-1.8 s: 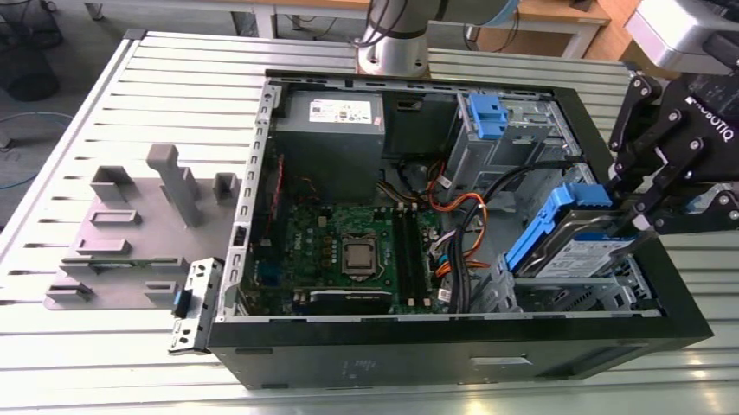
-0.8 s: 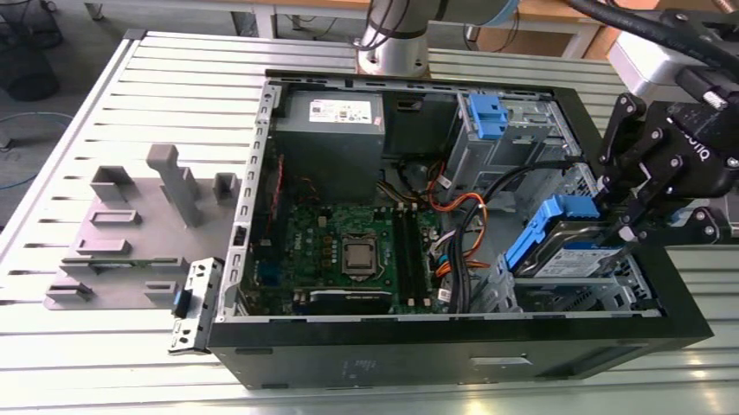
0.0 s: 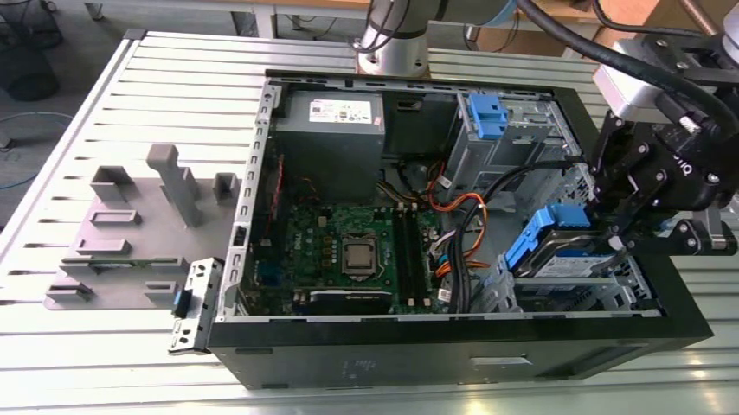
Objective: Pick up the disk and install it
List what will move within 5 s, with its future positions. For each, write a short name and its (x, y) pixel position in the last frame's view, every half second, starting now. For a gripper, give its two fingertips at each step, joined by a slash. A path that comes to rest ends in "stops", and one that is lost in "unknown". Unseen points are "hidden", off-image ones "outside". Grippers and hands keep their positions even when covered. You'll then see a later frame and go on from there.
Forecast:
hard disk in blue caddy: (561, 255) (558, 259) (555, 263) (553, 267) (550, 269) (548, 271) (547, 273) (546, 274) (544, 276) (543, 278) (541, 281)
gripper: (587, 224)/(598, 247) (582, 229)/(592, 252) (577, 234)/(587, 257) (573, 239)/(582, 262) (570, 242)/(579, 265) (569, 243)/(578, 265) (566, 246)/(575, 269) (565, 248)/(573, 270) stops

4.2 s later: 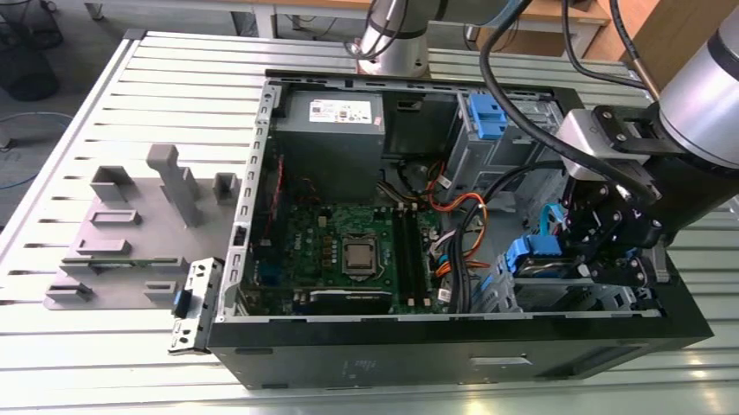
gripper: (563, 250)/(571, 272) (563, 250)/(571, 272) (561, 246)/(573, 277) (561, 244)/(574, 278) (561, 244)/(574, 278) (562, 243)/(575, 277) (566, 239)/(579, 274) stops

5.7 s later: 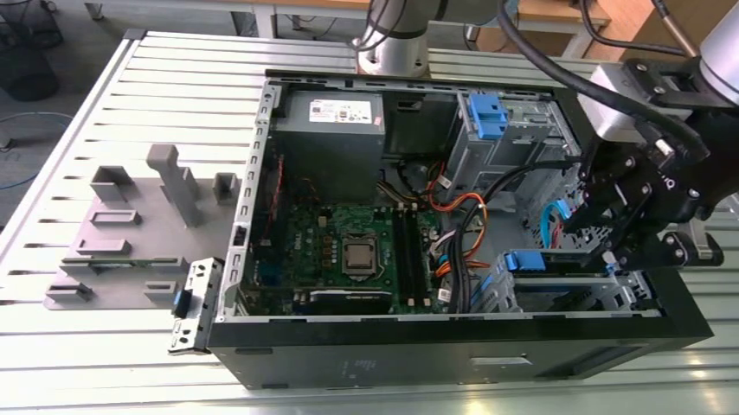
gripper: (578, 225)/(593, 261) (581, 222)/(596, 258) (578, 216)/(593, 251) (576, 213)/(591, 247) (574, 213)/(589, 247) (573, 212)/(587, 246) (572, 215)/(586, 248) (568, 219)/(582, 252) (568, 219)/(582, 252) (569, 224)/(579, 249) (572, 232)/(576, 241)

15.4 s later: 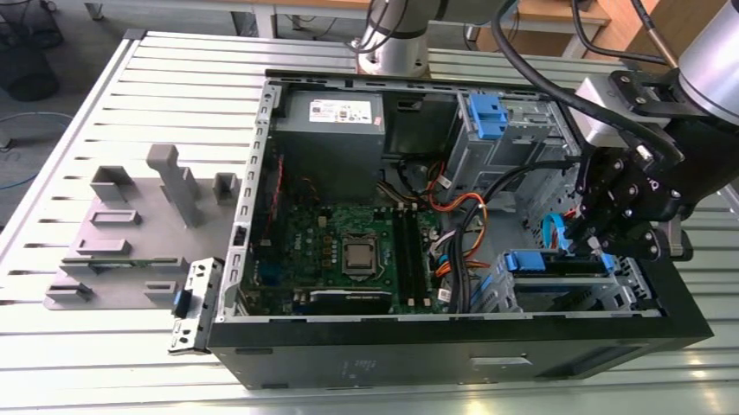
gripper: (576, 236)/(581, 248) (579, 233)/(584, 245) (583, 229)/(588, 241) (582, 228)/(588, 240) (578, 219)/(583, 230) (574, 211)/(579, 223) (576, 210)/(581, 221) (582, 210)/(587, 221) stops

